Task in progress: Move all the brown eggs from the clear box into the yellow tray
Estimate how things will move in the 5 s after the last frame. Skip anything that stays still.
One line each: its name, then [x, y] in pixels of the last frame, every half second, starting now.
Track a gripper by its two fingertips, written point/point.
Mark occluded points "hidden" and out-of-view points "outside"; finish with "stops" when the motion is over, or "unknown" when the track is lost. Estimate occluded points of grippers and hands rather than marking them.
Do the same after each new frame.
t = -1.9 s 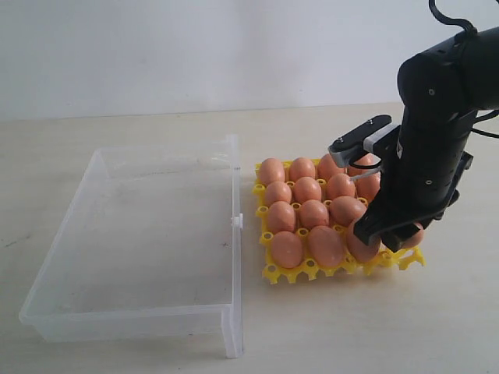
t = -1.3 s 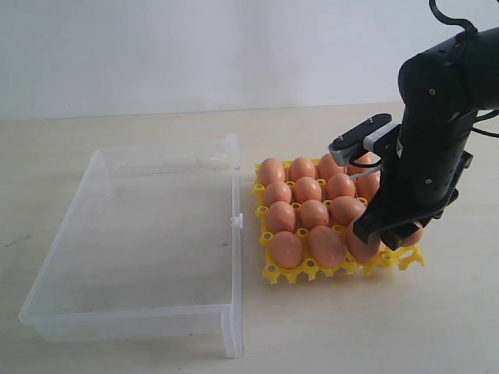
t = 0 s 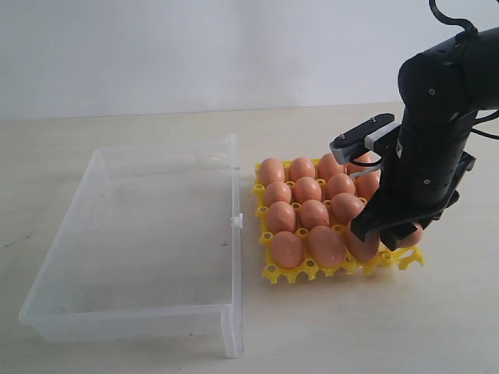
brown egg: [405, 233] [401, 238] [399, 242] stops
robot's right gripper: [387, 244]/[416, 224] [383, 246]/[418, 223] [383, 246]/[418, 223] [382, 167]/[423, 151] [414, 125]/[435, 117] outside outside outside outside outside outside

